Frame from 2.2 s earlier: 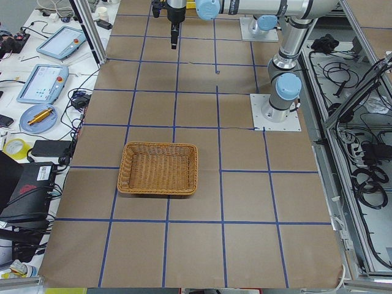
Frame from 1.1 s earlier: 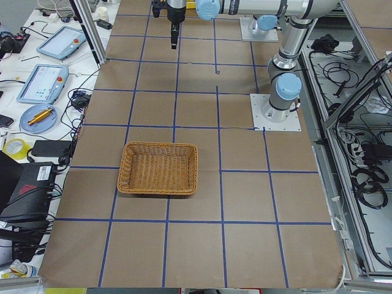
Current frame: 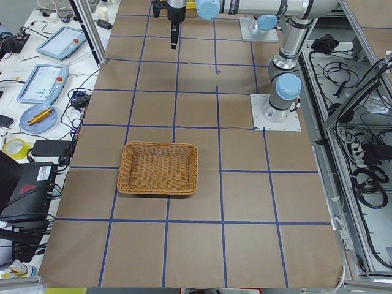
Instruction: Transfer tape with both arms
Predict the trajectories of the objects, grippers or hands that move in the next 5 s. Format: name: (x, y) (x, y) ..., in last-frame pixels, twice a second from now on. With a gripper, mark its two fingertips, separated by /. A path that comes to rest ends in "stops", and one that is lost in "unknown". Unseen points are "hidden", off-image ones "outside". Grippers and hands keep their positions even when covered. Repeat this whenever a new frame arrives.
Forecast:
robot's right gripper: outside outside outside outside outside outside outside outside (178, 0)/outside (178, 1)/outside outside

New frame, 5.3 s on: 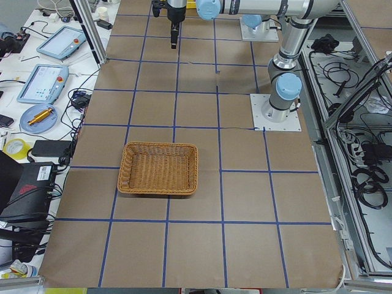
yellow tape roll: hidden hidden hidden (188, 43) (192, 53) (194, 58) stops
robot's left gripper: (174, 49)/(175, 37) (174, 49)/(175, 37) (174, 49)/(175, 37) (173, 49)/(174, 37) (173, 49)/(174, 37) (174, 49)/(175, 36) (173, 49)/(174, 37) (174, 49)/(175, 37) (173, 53)/(174, 41) (183, 55)/(186, 45) (193, 63)/(196, 52)
robot's right gripper: outside outside (176, 28)/(179, 26) (181, 53)/(184, 52) (184, 60)/(187, 59) (188, 62)/(191, 61) (185, 62)/(194, 59) (174, 39)/(184, 36) (173, 10)/(182, 4) outside outside

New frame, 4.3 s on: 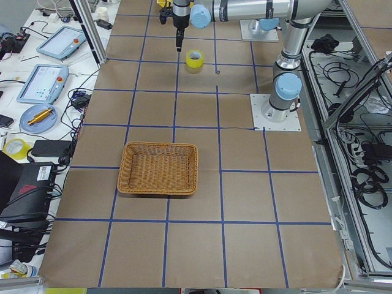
yellow tape roll: (195, 59) (195, 59) (195, 59) (195, 59) (194, 58) (182, 58) (168, 59) (162, 82) (162, 121) (161, 146) (160, 159)
robot's left gripper: (179, 52)/(181, 41) (190, 62)/(193, 51) (194, 65)/(197, 55) (192, 68)/(195, 58) (193, 67)/(193, 63) (185, 62)/(185, 59) (167, 65)/(167, 62) (155, 88)/(156, 85) (156, 134)/(158, 130) (153, 166)/(155, 162) (155, 171)/(157, 167)

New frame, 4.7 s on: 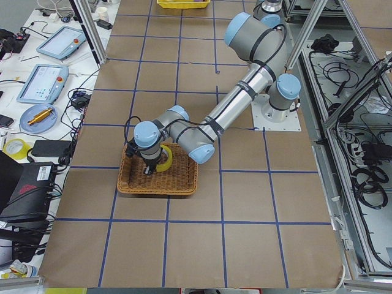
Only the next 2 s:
robot's left gripper: (154, 169)/(156, 166) (153, 174)/(156, 168) (143, 162)/(153, 146) (148, 99)/(154, 84) (170, 52)/(172, 39)

